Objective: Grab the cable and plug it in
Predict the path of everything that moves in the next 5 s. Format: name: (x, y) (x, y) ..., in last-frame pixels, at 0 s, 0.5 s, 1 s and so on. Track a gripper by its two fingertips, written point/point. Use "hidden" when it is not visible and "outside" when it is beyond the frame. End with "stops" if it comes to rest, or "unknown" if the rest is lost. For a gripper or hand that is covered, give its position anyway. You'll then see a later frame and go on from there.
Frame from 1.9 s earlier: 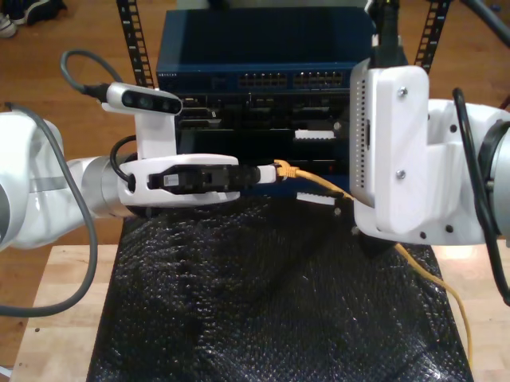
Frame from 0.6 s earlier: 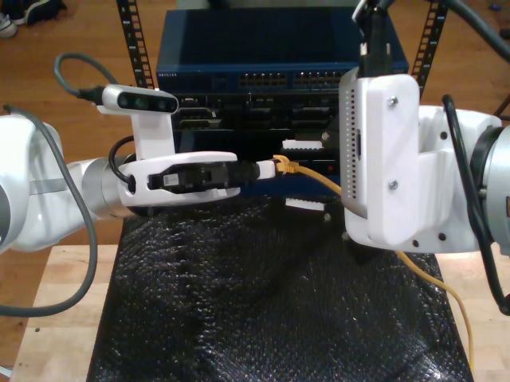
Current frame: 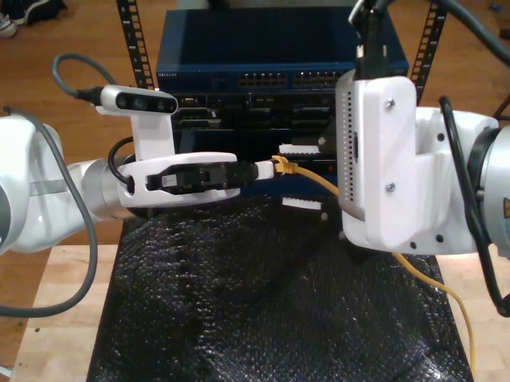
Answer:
yellow ethernet cable: (397, 254) (396, 254) (400, 251) (404, 248) (408, 244) (411, 241) (409, 240) (405, 239) (394, 229) (434, 205) (459, 188)
left gripper: (273, 169)/(269, 171) (272, 169)/(269, 172) (271, 170)/(268, 172) (271, 171)/(268, 172) (271, 171)/(268, 172) (269, 172)/(270, 173) (253, 175)/(275, 173) (241, 168)/(271, 165) (201, 148)/(236, 140) (147, 216)/(179, 183) (75, 302)/(111, 255)
right gripper: (280, 149)/(284, 201) (280, 150)/(283, 196) (280, 150)/(280, 188) (280, 153)/(280, 185) (280, 156)/(280, 182) (280, 158)/(280, 180) (279, 158)/(280, 181) (276, 150)/(275, 172) (283, 154)/(281, 173) (353, 156)/(350, 173) (395, 157)/(393, 171)

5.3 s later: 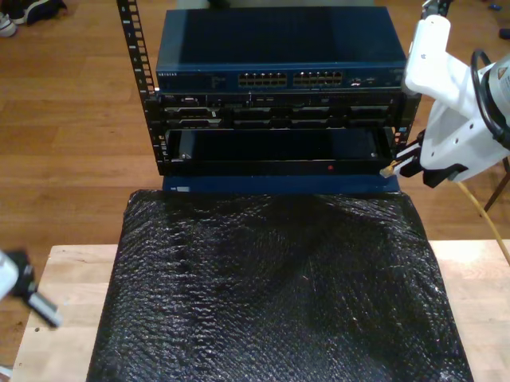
yellow ethernet cable: (461, 185) (465, 194) (469, 199) (471, 207) (472, 203) (474, 191) (478, 180) (482, 170) (485, 173) (486, 208) hidden
right gripper: (397, 155)/(394, 169) (409, 169)/(406, 184) (415, 176)/(412, 189) (419, 186)/(416, 200) (422, 180)/(418, 194) (425, 164)/(421, 178) (431, 153)/(427, 167) (435, 141)/(432, 154) (434, 131)/(433, 143) (433, 148)/(432, 160) (412, 154)/(411, 166)

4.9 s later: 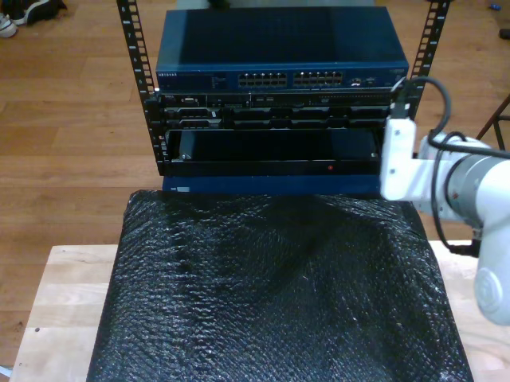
yellow ethernet cable: hidden hidden hidden hidden (458, 187) (457, 187) (454, 188) (444, 190) (436, 210) (433, 216) (431, 218)
right gripper: (417, 154)/(416, 166) (397, 157)/(396, 169) (393, 162)/(392, 174) (392, 153)/(390, 165) (393, 136)/(389, 149) (391, 128)/(386, 141) (385, 125)/(380, 138) (370, 124)/(365, 136) (351, 108)/(345, 120) (348, 98)/(342, 109) (349, 91)/(344, 101)

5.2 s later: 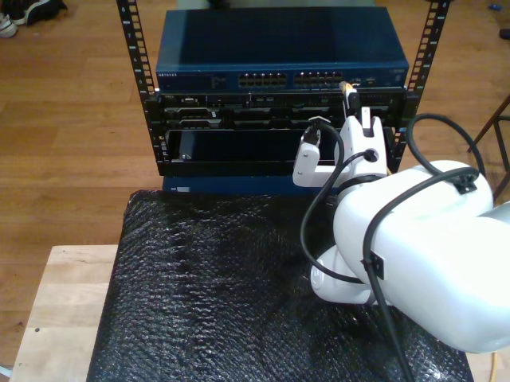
yellow ethernet cable: (430, 219) (426, 216) (422, 216) (422, 216) (421, 216) (419, 216) (419, 216) (418, 216) stops
right gripper: (349, 88)/(345, 98) (353, 86)/(350, 95) (351, 88)/(348, 96) (352, 85)/(350, 94) (352, 84)/(350, 92) (350, 83)/(347, 92) (349, 83)/(346, 92) (348, 83)/(344, 92) (347, 82)/(343, 90) stops

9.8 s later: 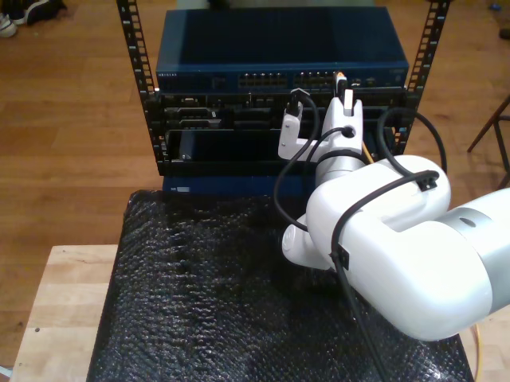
right gripper: (342, 77)/(338, 86) (341, 77)/(337, 85) (340, 75)/(337, 87) (340, 74)/(337, 90) (348, 76)/(344, 95) (354, 82)/(350, 101) (360, 96)/(348, 115) (380, 114)/(365, 138) (433, 134)/(421, 171) (488, 143)/(478, 183) outside

